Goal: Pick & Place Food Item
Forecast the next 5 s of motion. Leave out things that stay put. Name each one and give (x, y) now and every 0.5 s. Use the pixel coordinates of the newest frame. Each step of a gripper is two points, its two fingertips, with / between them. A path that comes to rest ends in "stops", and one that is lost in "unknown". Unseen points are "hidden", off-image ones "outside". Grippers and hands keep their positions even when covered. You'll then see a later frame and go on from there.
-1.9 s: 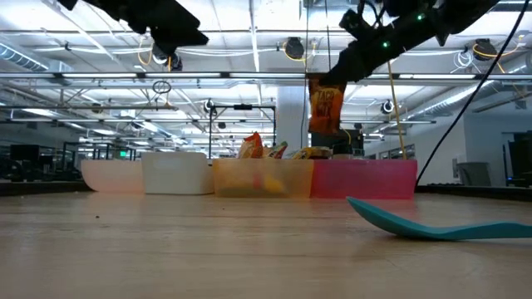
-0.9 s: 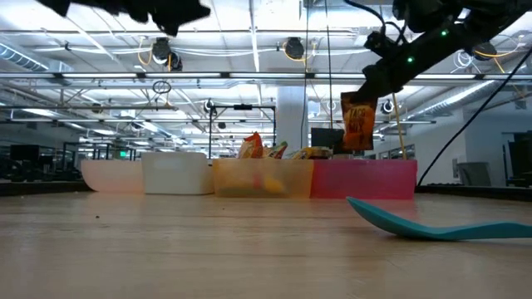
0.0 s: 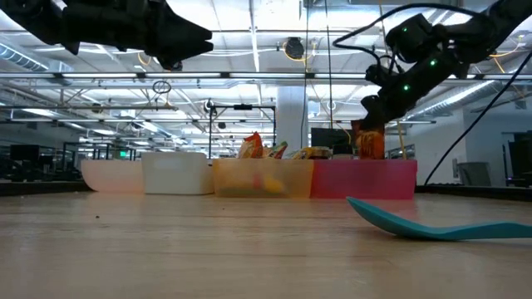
orange taco seasoning packet: (369, 148) (368, 158) (367, 166) stops
robot's left gripper: (214, 47)/(213, 36) (214, 43)/(211, 31) (214, 45)/(211, 32) (214, 45)/(211, 32) (214, 46)/(211, 34) (214, 47)/(211, 35) (214, 45)/(212, 29) (215, 28)/(211, 9) (220, 30)/(211, 0) outside (344, 88)/(364, 21)
robot's right gripper: (361, 125)/(361, 125) (359, 144)/(359, 144) (354, 150)/(354, 150) (354, 150)/(354, 150) (352, 151)/(357, 149) (353, 139)/(359, 137) (338, 105)/(343, 107) (328, 68)/(324, 78) (314, 81)/(308, 95) (342, 34)/(326, 59) (417, 28)/(388, 61)

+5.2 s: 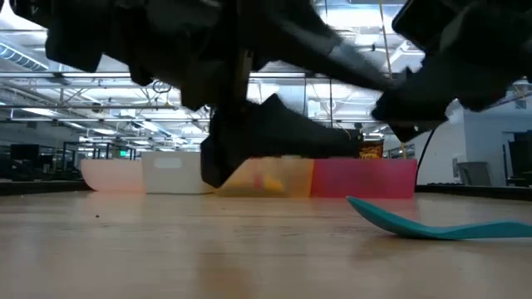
teal spoon: (465, 228) (465, 228) (472, 228) (476, 229) (477, 229) (477, 222) (476, 209) (476, 196) (427, 164) (396, 148) (384, 145)
robot's left gripper: (359, 135)/(387, 75) (314, 197)/(344, 166) (337, 216)/(369, 180) (333, 227)/(375, 202) (351, 216)/(395, 187) (356, 226)/(400, 198) (369, 216)/(375, 213) (378, 208)/(379, 207) (306, 135)/(307, 134) (296, 127)/(296, 127) (297, 133)/(298, 133)
robot's right gripper: (395, 88)/(375, 109) (392, 111)/(375, 127) (389, 107)/(373, 124) (390, 108)/(373, 124) (388, 108)/(372, 124) (388, 106)/(371, 123) (388, 106)/(371, 123) (388, 106)/(371, 123) (354, 75)/(343, 91) (312, 84)/(309, 97) (304, 113)/(304, 121)

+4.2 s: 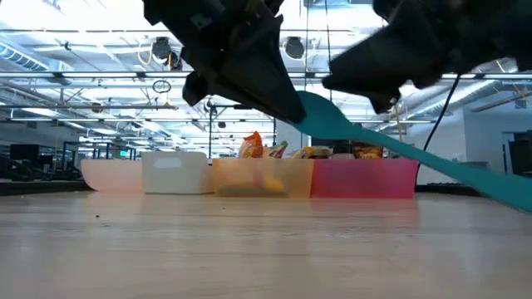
teal spoon: (402, 149) (391, 147) (380, 144) (371, 141) (371, 134) (372, 128) (371, 119) (362, 100) (341, 100) (326, 78) (311, 69)
robot's left gripper: (300, 117)/(300, 116) (296, 131)/(297, 131) (297, 133)/(298, 133) (295, 110)/(296, 110) (296, 110)/(300, 108) (307, 123)/(310, 120) (323, 110)/(332, 92) (281, 55)/(287, 26) outside (236, 36)/(244, 29) (262, 53)/(274, 50)
robot's right gripper: (331, 73)/(326, 88) (305, 100)/(304, 110) (305, 112)/(304, 121) (309, 112)/(307, 122) (308, 118)/(308, 119) (311, 123)/(311, 124) (316, 95)/(316, 95) (325, 83)/(325, 84) (316, 77)/(316, 77) (308, 58)/(308, 58) (292, 50)/(292, 50)

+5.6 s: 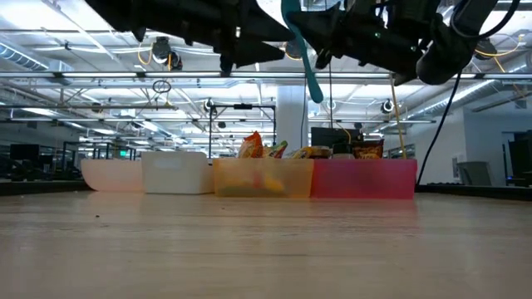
teal spoon: (303, 47) (304, 32) (304, 24) (298, 21) (291, 18) (280, 12) (266, 7) (264, 8) (265, 10) (266, 13) (268, 16)
robot's left gripper: (282, 53)/(290, 36) (301, 59)/(312, 40) (306, 47)/(310, 37) (314, 35)/(315, 32) (309, 37)/(309, 37) (278, 14)/(279, 13) (264, 8)/(265, 6) (263, 10)/(264, 10) (265, 2)/outside (267, 16)/outside (262, 33)/(269, 18)
robot's right gripper: (287, 17)/(287, 17) outside outside outside outside outside outside outside (282, 8)/(282, 8) outside outside

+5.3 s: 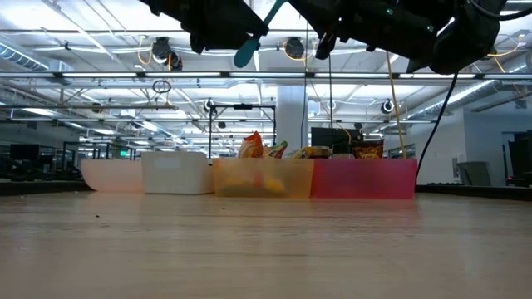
teal spoon: (269, 18) (268, 23) (259, 15) (205, 17) (198, 70) (199, 134) (194, 161) (190, 167) (185, 169) (185, 175) (185, 178)
robot's left gripper: (260, 45)/(268, 30) (265, 40)/(266, 39) (267, 29)/(268, 29) (207, 31)/(208, 30) (195, 76)/(195, 75) (194, 137)/(194, 137) (188, 169)/(189, 169) (180, 172)/(181, 172) (189, 168)/(190, 168) (191, 172)/(191, 172) (188, 172)/(190, 172)
robot's right gripper: outside outside outside/(283, 0) outside/(280, 10) outside/(280, 11) outside/(280, 13) outside/(280, 14) outside/(279, 19) outside/(279, 19) (283, 2)/(278, 26) (283, 2)/(278, 26)

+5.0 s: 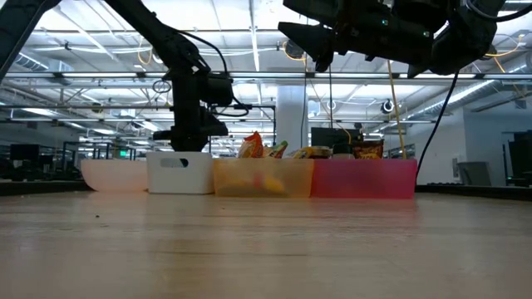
robot's left gripper: (188, 172)/(190, 172) (185, 173)/(194, 172) (184, 118)/(196, 112) outside outside (148, 29)/(142, 11) (150, 49)/(139, 30) (150, 62)/(144, 48) (141, 67)/(128, 52) (140, 69)/(126, 56) (130, 74)/(115, 62)
robot's right gripper: (283, 2)/(278, 26) (283, 2)/(278, 25) (282, 8)/(277, 31) (282, 10)/(277, 32) (282, 9)/(277, 31) (311, 8)/(304, 29) (387, 8)/(373, 27) (407, 46)/(395, 59) (403, 77)/(393, 86) (406, 102)/(397, 106) (403, 113)/(400, 114)

